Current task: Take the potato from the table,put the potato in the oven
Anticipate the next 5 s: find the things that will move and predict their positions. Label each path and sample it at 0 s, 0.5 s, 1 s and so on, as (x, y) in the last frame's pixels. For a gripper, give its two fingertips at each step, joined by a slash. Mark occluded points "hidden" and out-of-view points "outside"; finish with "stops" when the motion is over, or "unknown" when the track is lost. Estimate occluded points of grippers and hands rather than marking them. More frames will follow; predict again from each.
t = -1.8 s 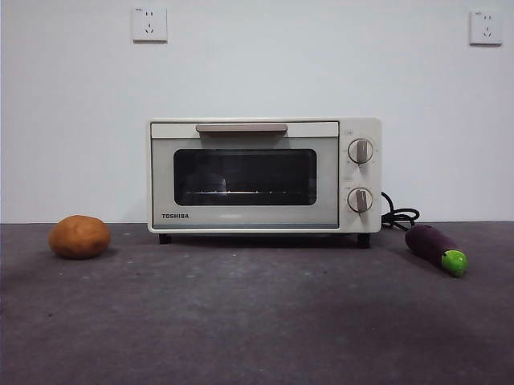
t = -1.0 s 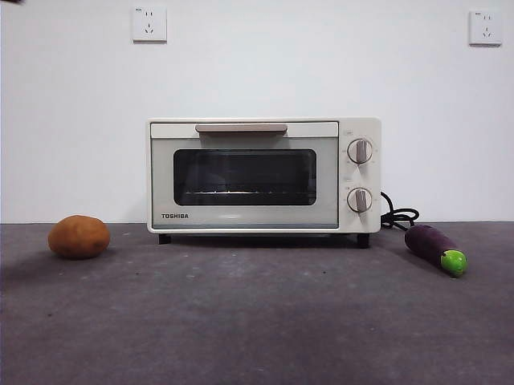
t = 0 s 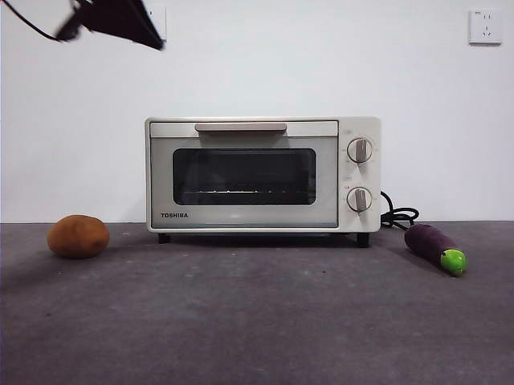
oven door with glass window: (244, 175) (244, 175) (244, 175) (244, 175) (244, 175) (244, 175) (243, 175) (242, 177) (241, 181) (239, 195) (237, 216)
left gripper: (161, 50)/(164, 46) (202, 99)/(205, 96) (214, 112)/(217, 109) (217, 122)/(221, 119) (215, 124)/(219, 122) (214, 125)/(218, 123) (224, 128)/(228, 126) (226, 134)/(231, 131) (220, 145)/(224, 143) (215, 183)/(220, 181) (214, 219)/(219, 218)

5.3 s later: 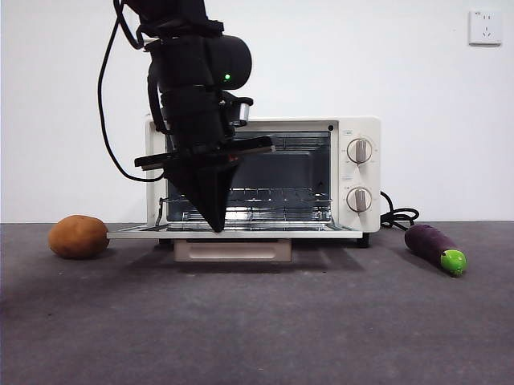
left gripper: (217, 232)/(222, 231) (235, 129)/(241, 127) outside outside outside outside outside outside outside outside outside
right gripper: outside outside outside outside outside (60, 16)/(135, 29) (40, 101)/(112, 110) (36, 168)/(105, 162) (35, 200)/(104, 190) (43, 203)/(110, 194) (41, 225)/(107, 214)

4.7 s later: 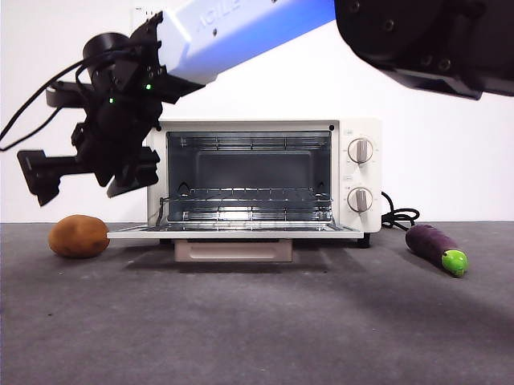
brown potato: (79, 237) (79, 237) (79, 237) (79, 237) (70, 237) (68, 236) (68, 152) (122, 64) hidden hidden (265, 125)
right gripper: (42, 206)/(108, 197) (40, 237)/(106, 225) (40, 237)/(106, 226) (43, 241)/(104, 229) (51, 240)/(96, 231) (51, 236)/(95, 228) (50, 149)/(96, 148) (102, 54)/(151, 56) outside outside (246, 120)/(296, 120)

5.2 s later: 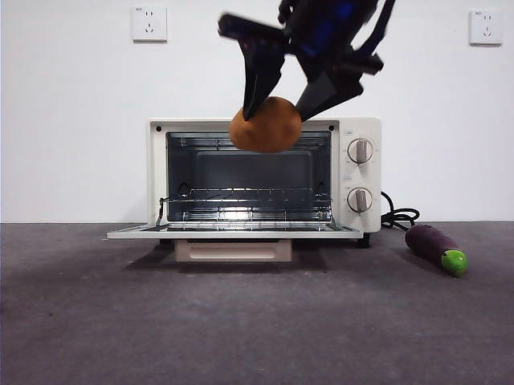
brown potato: (265, 125) (234, 153) (228, 166) (245, 176) (249, 178) stops
left gripper: outside outside outside outside outside outside outside (110, 112)/(116, 108) (74, 235)/(80, 231) (94, 263)/(99, 259) (117, 253)/(122, 249)
right gripper: (246, 120)/(296, 120) (218, 150)/(259, 151) (214, 164)/(249, 165) (230, 173)/(266, 175) (226, 163)/(281, 169) (220, 154)/(283, 155) outside outside outside outside outside

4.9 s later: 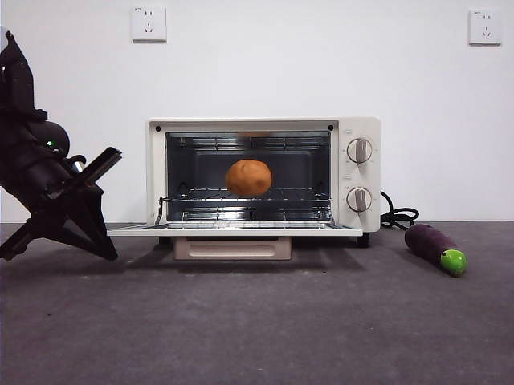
oven door with glass window: (237, 232) (239, 203) (241, 183) (244, 175) stops
left gripper: (112, 261)/(117, 257) (136, 221)/(139, 217) (158, 164)/(161, 160) (171, 141)/(173, 138) (171, 102)/(174, 99) outside outside outside outside outside outside

